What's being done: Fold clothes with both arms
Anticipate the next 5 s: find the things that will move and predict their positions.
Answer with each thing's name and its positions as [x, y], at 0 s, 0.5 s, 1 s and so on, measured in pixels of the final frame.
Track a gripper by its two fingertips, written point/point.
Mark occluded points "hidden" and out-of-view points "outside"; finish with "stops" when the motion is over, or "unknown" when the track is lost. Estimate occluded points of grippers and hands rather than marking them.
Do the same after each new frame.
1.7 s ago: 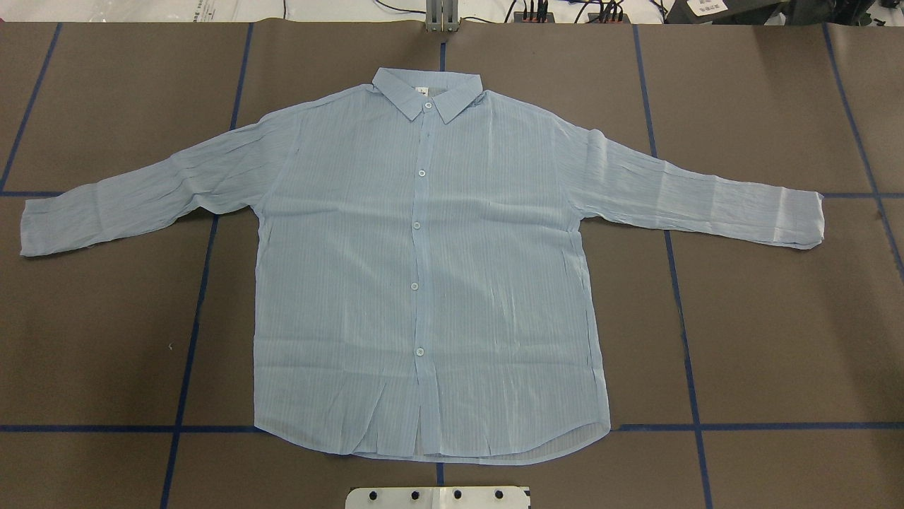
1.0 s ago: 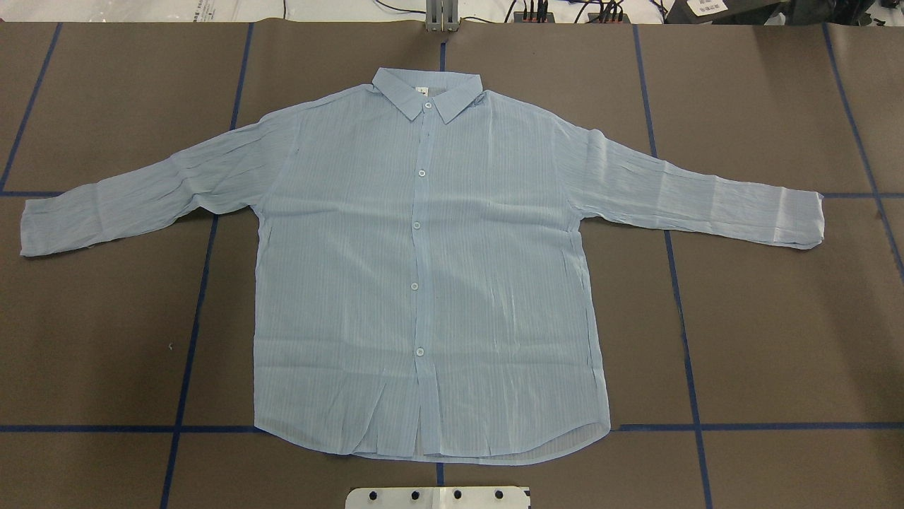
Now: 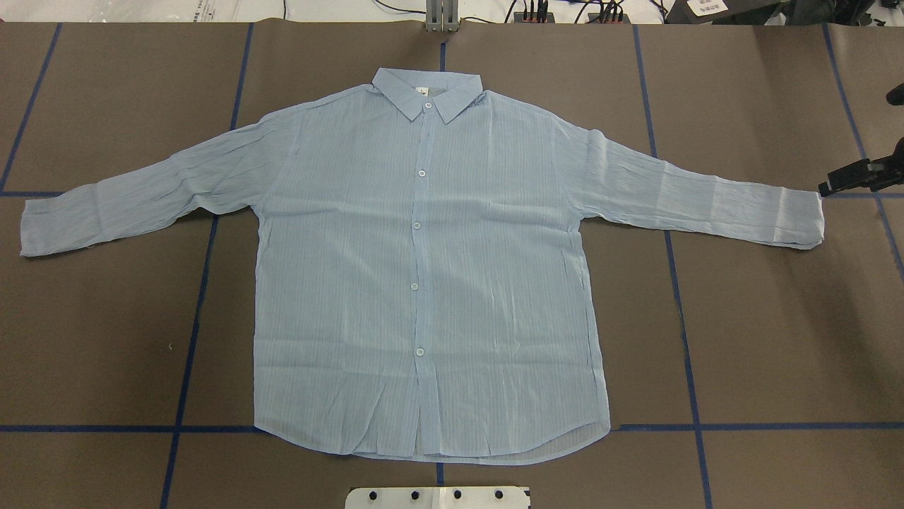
light blue button-up shirt: [425, 264] [425, 264] [425, 264] [425, 264] [425, 264] [421, 264] [413, 266] [403, 270] stops
robot's right gripper: [827, 190]/[873, 185] [797, 218]/[839, 213] [799, 226]/[838, 221] [801, 231]/[830, 228] [808, 229]/[809, 229] [784, 188]/[784, 187] [677, 116]/[678, 116] [482, 104]/[482, 104] [369, 134]/[369, 134] [326, 176]/[327, 176] [268, 181]/[303, 173]

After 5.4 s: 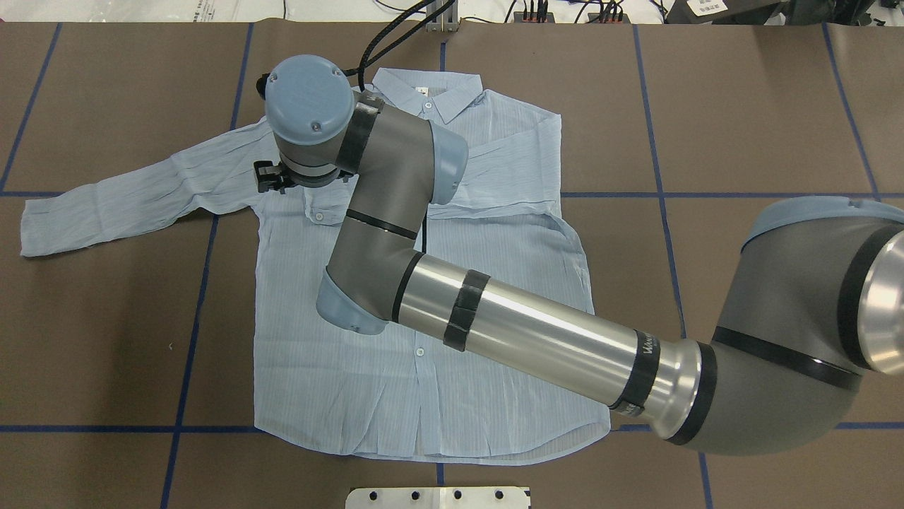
light blue button-up shirt: [400, 271] [400, 271] [400, 271] [400, 271] [401, 271] [403, 271] [405, 271] [413, 273] [421, 277] stops
robot's left gripper: outside outside/[2, 174] outside/[38, 202] [7, 215]/[42, 214] [26, 216]/[37, 216] [48, 208]/[49, 208] [100, 160]/[101, 160] [164, 96]/[165, 96] [266, 64]/[267, 63] [372, 80]/[373, 79] [450, 112]/[451, 111]
robot's right gripper: [283, 187]/[340, 176] [393, 168]/[449, 157] [477, 168]/[531, 155] [486, 169]/[539, 157] [488, 170]/[542, 158] [508, 164]/[562, 152] [592, 154]/[645, 142] [695, 147]/[745, 129] [750, 144]/[800, 126] [758, 148]/[808, 130] [761, 151]/[811, 134]

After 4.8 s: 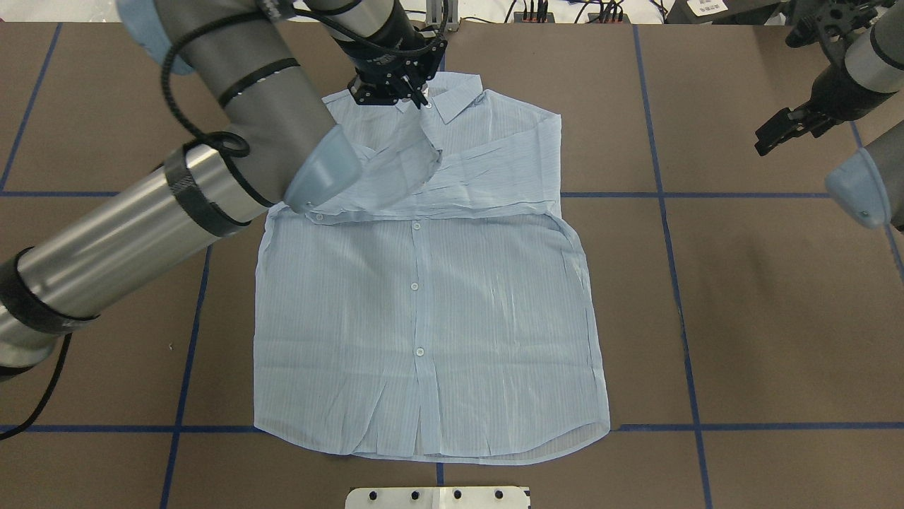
robot's left gripper: [419, 102]/[420, 101] [486, 155]/[487, 155] [496, 196]/[529, 172] [439, 216]/[487, 193] [348, 240]/[403, 228] [301, 254]/[358, 245] [296, 256]/[353, 247] stops
robot's right gripper: [760, 150]/[810, 133] [759, 151]/[810, 134] [752, 151]/[802, 135] [714, 172]/[764, 163] [644, 251]/[695, 245] [588, 362]/[642, 356] [587, 407]/[641, 402] [595, 416]/[634, 412] [597, 425]/[627, 422] [600, 430]/[619, 428] [607, 422]/[607, 422]

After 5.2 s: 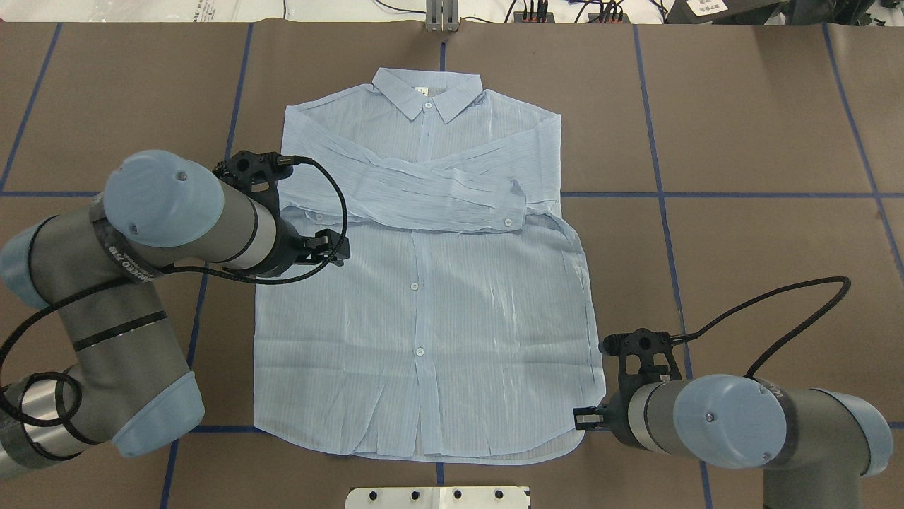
light blue button-up shirt: [425, 280] [425, 279] [424, 279] [424, 279] [423, 278] [423, 278] [422, 277] [422, 275] [421, 273] [420, 266] [420, 253]
robot's left gripper: [283, 269]/[340, 259] [249, 340]/[305, 327] [234, 403]/[290, 387] [234, 411]/[284, 397] [240, 418]/[283, 407] [250, 418]/[277, 411] [252, 419]/[276, 413] [266, 416]/[277, 414] [272, 415]/[273, 415] [257, 388]/[257, 388] [251, 367]/[251, 367]
robot's right gripper: [596, 415]/[597, 415] [583, 404]/[583, 404] [578, 398]/[579, 398] [576, 398]/[577, 397] [577, 393]/[578, 393] [578, 388]/[579, 388] [579, 387]/[580, 387] [580, 386]/[580, 386] [582, 374]/[583, 374] [590, 355]/[591, 356] [595, 347]/[595, 347]

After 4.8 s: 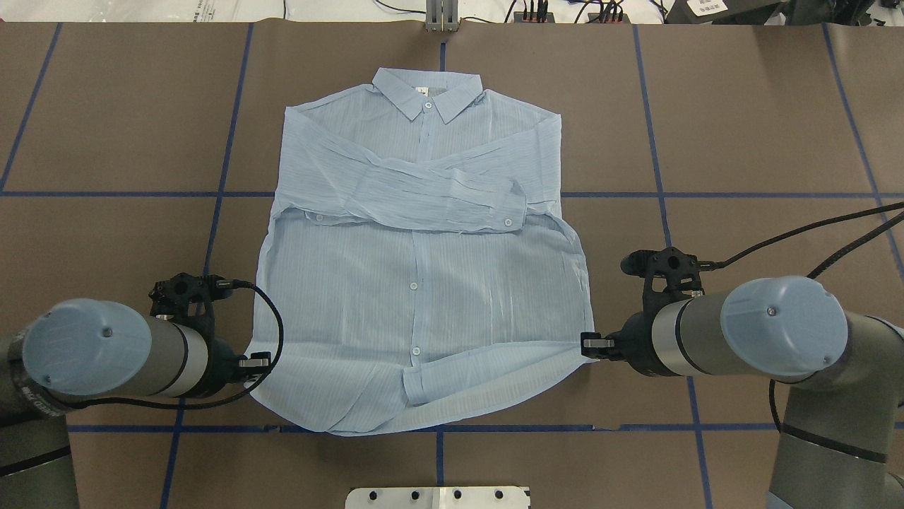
light blue button-up shirt: [420, 257] [420, 242] [422, 212] [418, 194] [418, 180] [418, 174] stops
robot's left gripper: [252, 373]/[253, 373] [251, 350]/[252, 350] [253, 274]/[253, 274] [247, 195]/[248, 195] [267, 132]/[268, 132] [279, 102]/[280, 102] [283, 100]/[284, 100] [264, 101]/[303, 94] [258, 95]/[309, 86] stops
robot's right gripper: [593, 350]/[594, 351] [604, 325]/[605, 325] [603, 260]/[603, 260] [591, 173]/[591, 173] [578, 117]/[578, 117] [577, 100]/[577, 100] [576, 103]/[576, 103] [562, 117]/[587, 120] [543, 169]/[589, 172] [548, 212]/[593, 213] [548, 228]/[584, 228]

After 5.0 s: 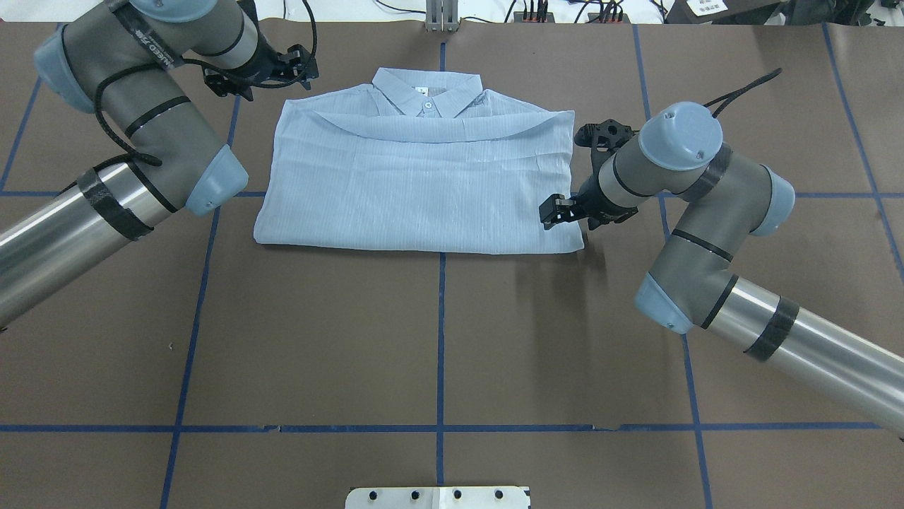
light blue button-up shirt: [420, 173] [420, 174] [440, 188] [523, 254] [581, 333] [581, 349] [582, 362] stops
robot's left gripper: [252, 96]/[305, 87] [248, 99]/[301, 90] [246, 98]/[299, 89] [245, 100]/[298, 89] [253, 114]/[306, 101] [265, 132]/[318, 119] [323, 230]/[375, 214] [370, 334]/[420, 312] [381, 340]/[427, 320] [387, 336]/[428, 317] [411, 328]/[416, 326]
robot's right gripper: [547, 228]/[585, 228] [567, 236]/[569, 236] [607, 263]/[607, 263] [670, 350]/[671, 350] [711, 497]/[712, 497] outside [600, 484]/[663, 473] [587, 413]/[650, 408] [587, 398]/[650, 394] [589, 393]/[652, 390] [592, 384]/[655, 382]

